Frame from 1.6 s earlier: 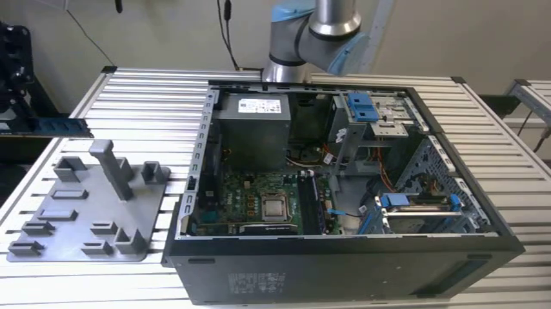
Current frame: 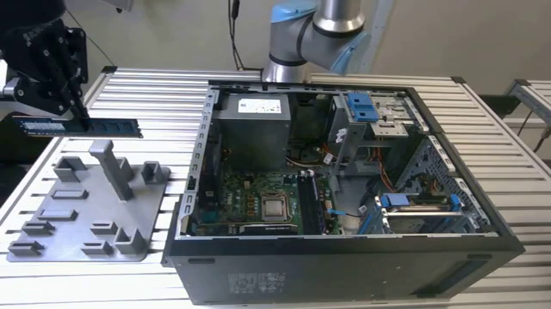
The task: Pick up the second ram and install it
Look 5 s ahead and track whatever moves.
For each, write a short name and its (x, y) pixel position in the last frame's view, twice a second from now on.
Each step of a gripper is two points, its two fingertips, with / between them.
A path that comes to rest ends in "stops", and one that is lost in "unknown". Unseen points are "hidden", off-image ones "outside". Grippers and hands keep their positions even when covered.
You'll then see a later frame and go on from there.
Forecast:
RAM stick: (77, 127) (92, 127) (107, 127) (119, 127) (120, 127) (124, 127) (131, 127) (141, 127) (158, 127) (175, 127) (187, 128)
gripper: (81, 130)/(80, 132) (97, 130)/(96, 132) (112, 129)/(111, 132) (122, 129)/(121, 132) (122, 129)/(121, 132) (125, 129)/(124, 132) (133, 129)/(132, 132) (145, 129)/(144, 131) (161, 129)/(161, 131) (175, 129)/(175, 131) (188, 129)/(188, 131)

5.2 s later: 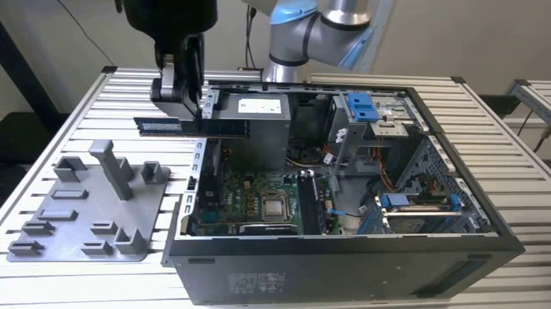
RAM stick: (192, 128) (206, 128) (218, 128) (227, 128) (237, 128) (247, 128) (257, 128) (267, 128) (276, 128) (285, 128) (292, 128)
gripper: (193, 128)/(192, 131) (205, 128)/(205, 131) (217, 128)/(217, 131) (227, 128)/(227, 130) (237, 128)/(237, 130) (248, 128)/(248, 130) (257, 128)/(257, 130) (266, 128)/(267, 130) (275, 127)/(275, 130) (283, 127)/(283, 130) (290, 127)/(291, 130)

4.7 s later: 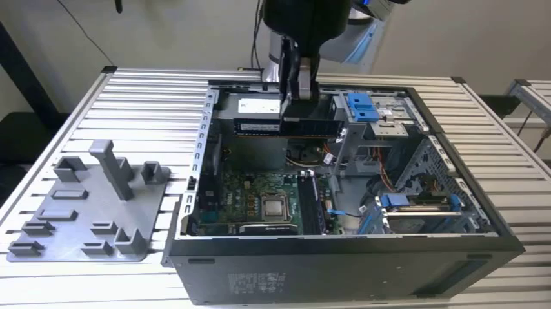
RAM stick: (288, 128) (295, 128) (301, 128) (308, 128) (313, 128) (318, 128) (323, 128) (329, 128) (334, 128) (340, 128) (343, 128)
gripper: (286, 127)/(286, 130) (293, 127)/(294, 130) (300, 127)/(300, 129) (306, 127)/(306, 129) (311, 127)/(312, 129) (316, 127)/(317, 129) (322, 127)/(322, 129) (327, 127)/(328, 129) (333, 127)/(333, 129) (338, 127)/(339, 129) (342, 127)/(343, 129)

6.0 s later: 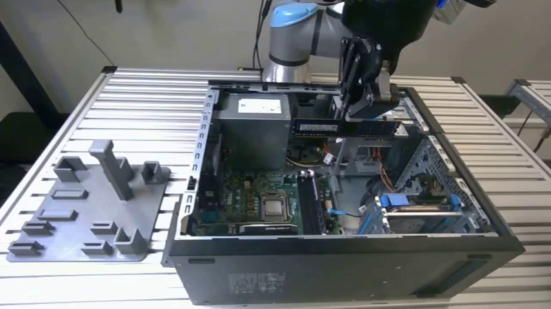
RAM stick: (346, 128) (346, 128) (345, 126) (344, 122) (342, 117) (340, 111) (339, 106) (337, 101) (335, 98) stops
gripper: (344, 127)/(345, 129) (344, 127)/(345, 129) (344, 125)/(345, 128) (342, 121)/(343, 123) (340, 116)/(341, 118) (338, 110)/(339, 112) (336, 105)/(337, 107) (334, 100)/(335, 102) (333, 95)/(333, 97) stops

